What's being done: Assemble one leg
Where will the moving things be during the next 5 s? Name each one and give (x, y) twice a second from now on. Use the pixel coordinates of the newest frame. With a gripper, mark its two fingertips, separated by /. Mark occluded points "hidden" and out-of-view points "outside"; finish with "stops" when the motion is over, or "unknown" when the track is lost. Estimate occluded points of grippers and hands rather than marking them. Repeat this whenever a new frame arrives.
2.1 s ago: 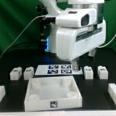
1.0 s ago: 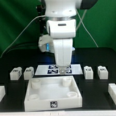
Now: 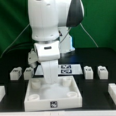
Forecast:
white square tabletop: (53, 93) (55, 94) (57, 94) (70, 95) (87, 97) (89, 98) stops
gripper: (51, 84)/(49, 76) (50, 80)/(50, 80) (50, 80)/(50, 80) (65, 81)/(65, 80) (82, 85)/(82, 84) (83, 86)/(82, 83) (83, 91)/(81, 80) (83, 91)/(81, 79) (83, 86)/(84, 75) (90, 73)/(99, 65) (91, 69)/(107, 66)

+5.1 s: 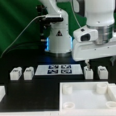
white table leg: (103, 73) (103, 73) (103, 73) (103, 73) (103, 73) (103, 73) (103, 73) (104, 73) (104, 73) (104, 71) (103, 57)
gripper: (93, 68)/(110, 66) (98, 67)/(115, 66) (100, 68)/outside (101, 68)/outside (99, 71)/(115, 69) (98, 73)/(114, 71) (98, 73)/(114, 71) (99, 73)/(113, 71) (102, 73)/(110, 72) (102, 73)/(110, 72) (98, 60)/(106, 59)

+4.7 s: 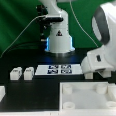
white table leg: (104, 71) (102, 49) (105, 48) (114, 48) (115, 47) (115, 48) (113, 60) (115, 68) (115, 76) (114, 82) (113, 89)
gripper: (102, 72)/(109, 70) (98, 48)/(107, 46) (98, 45)/(108, 43) (108, 44)/outside (108, 44)/outside (108, 44)/outside (107, 51)/outside (109, 65)/outside (109, 67)/outside (105, 82)/(115, 80) (106, 85)/outside

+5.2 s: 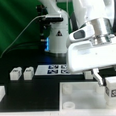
gripper: (106, 85)/outside (101, 87)/outside (98, 88)/outside (101, 85)/outside (104, 84)/outside (101, 89)/outside (105, 88)/outside (105, 89)/outside (106, 88)/outside (111, 87)/outside (115, 87)/outside

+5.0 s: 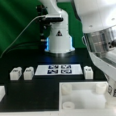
white table leg: (113, 92) (113, 92) (113, 92) (112, 92) (111, 93) (112, 93) (113, 93) (113, 93) (112, 93) stops
gripper: (115, 87)/outside (108, 84)/outside (101, 90)/outside (106, 89)/outside (108, 89)/outside (111, 89)/outside (105, 84)/outside (101, 90)/outside (106, 90)/outside (109, 88)/outside (112, 88)/outside

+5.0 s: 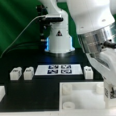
gripper: (112, 88)/outside (105, 86)/outside (100, 90)/outside (100, 93)/outside (104, 91)/(115, 91) (105, 88)/(111, 92) (109, 87)/(112, 92) (104, 84)/outside (101, 88)/outside (107, 89)/outside (109, 87)/outside

